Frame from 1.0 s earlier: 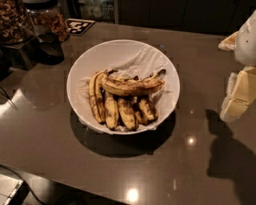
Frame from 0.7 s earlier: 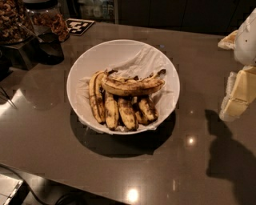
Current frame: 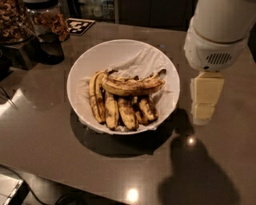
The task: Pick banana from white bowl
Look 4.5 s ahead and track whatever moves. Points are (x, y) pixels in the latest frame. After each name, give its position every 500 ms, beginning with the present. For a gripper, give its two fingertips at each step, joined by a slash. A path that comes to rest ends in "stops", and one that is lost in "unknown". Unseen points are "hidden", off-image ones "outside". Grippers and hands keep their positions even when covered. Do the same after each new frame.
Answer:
robot gripper: (200, 122)/(195, 50) (187, 120)/(181, 53) (169, 113)/(163, 54) (153, 104)/(147, 60) (144, 95)/(139, 67) (142, 98)/(137, 77) (142, 99)/(137, 80) (142, 98)/(138, 81) (143, 97)/(139, 80) (147, 97)/(141, 80)

